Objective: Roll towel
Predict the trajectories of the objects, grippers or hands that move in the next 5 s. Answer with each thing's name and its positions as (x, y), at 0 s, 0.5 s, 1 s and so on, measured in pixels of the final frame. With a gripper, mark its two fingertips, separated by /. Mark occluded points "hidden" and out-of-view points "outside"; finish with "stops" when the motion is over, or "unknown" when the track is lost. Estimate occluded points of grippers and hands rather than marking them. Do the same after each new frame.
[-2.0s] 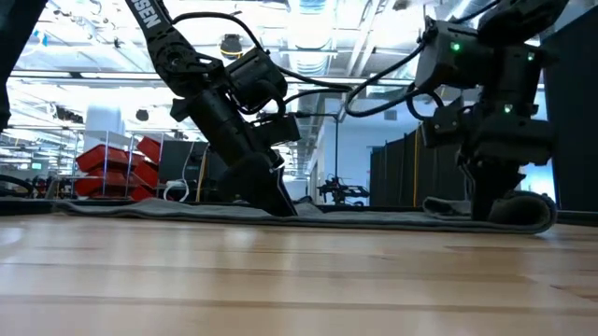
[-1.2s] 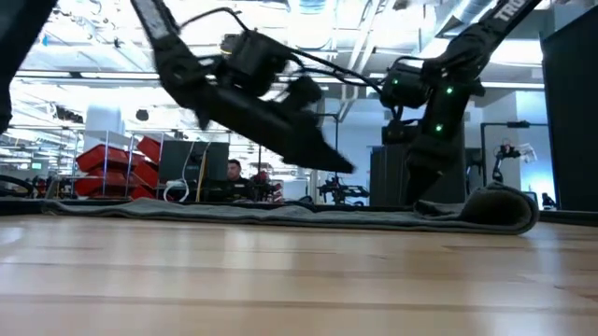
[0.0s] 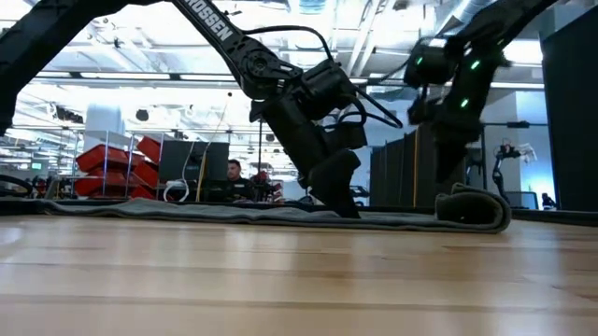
gray towel: (280, 213) (278, 213) (278, 213) (271, 211) (267, 210) (267, 210) (266, 210) (268, 211) (275, 213) (277, 215) (279, 216)
left gripper: (355, 219)/(361, 217) (390, 199)/(394, 195) (420, 211)/(424, 208) (434, 217)/(439, 214) (436, 219)/(441, 216) (435, 219)/(440, 217) (435, 220)/(439, 217) (432, 221)/(437, 217) stops
right gripper: (438, 183)/(443, 183) (500, 194)/(505, 195) (509, 222)/(517, 223) (491, 213)/(498, 214) (474, 193)/(481, 195) (473, 185)/(479, 186) (464, 183)/(470, 185) (452, 183)/(459, 184) (456, 184)/(463, 186) (463, 203)/(473, 204) (449, 206)/(458, 207)

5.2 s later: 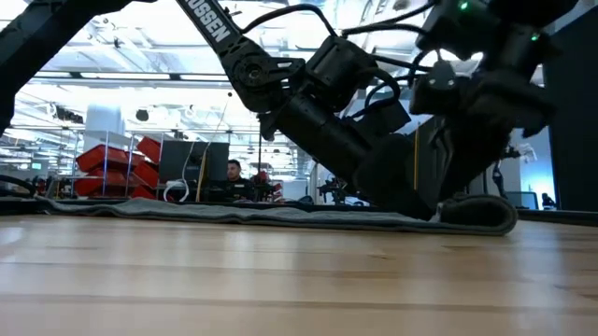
gray towel: (279, 216) (284, 216) (287, 215) (293, 215) (298, 215) stops
left gripper: (430, 221)/(435, 217) (419, 222)/(425, 220) (419, 222)/(424, 220) (421, 223)/(426, 221) (421, 223)/(427, 221) (423, 215)/(428, 213) (423, 191)/(428, 188) (405, 219)/(411, 217) stops
right gripper: (438, 203)/(446, 204) (449, 220)/(457, 217) (448, 218)/(457, 216) (461, 222)/(471, 221) (465, 199)/(473, 199) (460, 177)/(466, 178) (452, 192)/(457, 192) (442, 211)/(448, 211) (443, 210)/(449, 210) (436, 214)/(444, 214) (440, 215)/(447, 214)

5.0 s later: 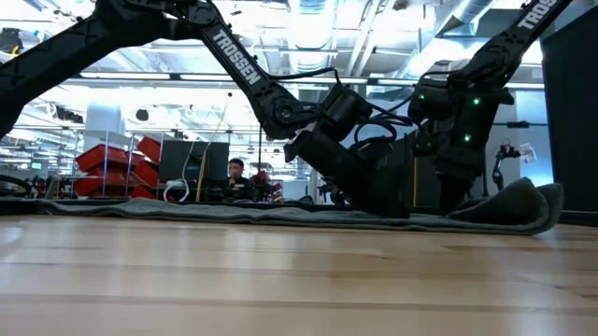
gray towel: (303, 214) (308, 214) (312, 214) (319, 214) (322, 215) (325, 217) (327, 218) (327, 218) (316, 217) (299, 214) (300, 214)
left gripper: (404, 219)/(409, 217) (404, 219)/(409, 217) (404, 219)/(409, 217) (404, 219)/(409, 217) (416, 211)/(422, 209) (429, 203)/(434, 200) (437, 202)/(441, 198) (425, 220)/(431, 218) stops
right gripper: (440, 215)/(447, 214) (448, 189)/(454, 188) (469, 207)/(484, 207) (468, 205)/(489, 205) (500, 207)/(517, 207) (532, 208)/(545, 208) (559, 211)/(571, 211) (561, 220)/(581, 219) (524, 208)/(539, 208) (475, 197)/(483, 197) (465, 196)/(472, 196)

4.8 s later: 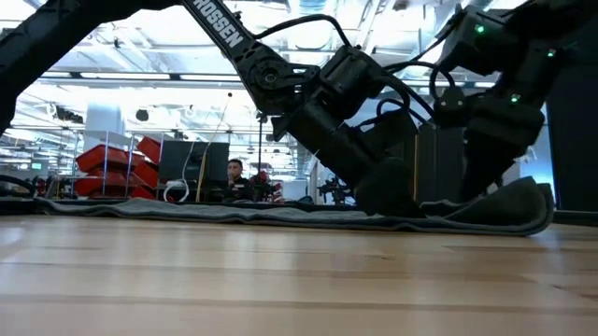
gray towel: (299, 214) (300, 214) (297, 214) (295, 214) (292, 215) (288, 214) (284, 214) stops
left gripper: (421, 219)/(427, 217) (421, 219)/(427, 217) (421, 219)/(427, 217) (421, 219)/(427, 217) (421, 219)/(427, 217) (421, 219)/(427, 217) (421, 219)/(427, 217) (427, 218)/(433, 216) (433, 217)/(439, 214) (441, 217)/(447, 213) (455, 220)/(461, 216)
right gripper: (460, 202)/(466, 202) (484, 193)/(491, 193) (537, 206)/(548, 207) (541, 214)/(552, 215) (541, 220)/(552, 221) (523, 212)/(532, 213) (505, 204)/(512, 205) (488, 205)/(496, 206) (471, 206)/(479, 206) (455, 204)/(464, 204) (447, 196)/(455, 196)

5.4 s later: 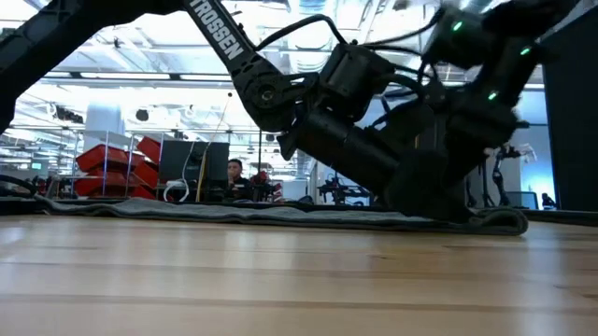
left gripper: (466, 223)/(473, 217) (466, 223)/(473, 217) (462, 225)/(468, 220) (461, 225)/(467, 220) (460, 225)/(467, 220) (460, 225)/(466, 220) (460, 225)/(466, 220) (460, 225)/(466, 220) (439, 213)/(445, 208) (405, 192)/(410, 188) (363, 204)/(368, 201)
right gripper: (441, 189)/(448, 189) (434, 206)/(441, 206) (439, 211)/(446, 211) (443, 186)/(450, 186) (450, 186)/(457, 186) (458, 194)/(464, 194) (471, 197)/(478, 197) (477, 199)/(484, 199) (487, 202)/(495, 202) (504, 208)/(512, 208) (519, 214)/(528, 214)

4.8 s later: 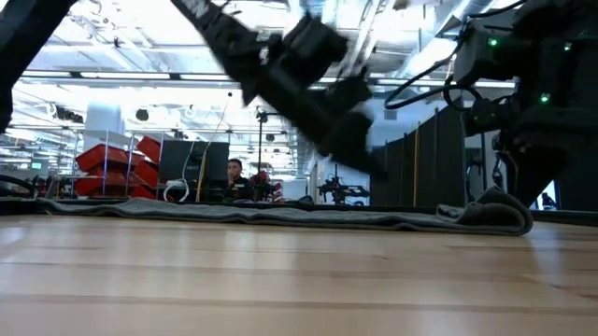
gray towel: (288, 215) (300, 218) (315, 223) (325, 228) (325, 228) (325, 229) (321, 229) stops
left gripper: (384, 180)/(389, 176) (348, 213)/(355, 211) (344, 202)/(352, 197) (407, 175)/(414, 166) (471, 203)/(479, 194) (462, 233)/(472, 225) stops
right gripper: (514, 212)/(522, 212) (532, 219)/(543, 219) (546, 224)/(558, 225) outside (568, 243)/(580, 247) (547, 238)/(559, 242) (520, 218)/(531, 222) (516, 201)/(527, 205) (551, 226)/(563, 231) (529, 230)/(542, 235) (504, 216)/(516, 221)

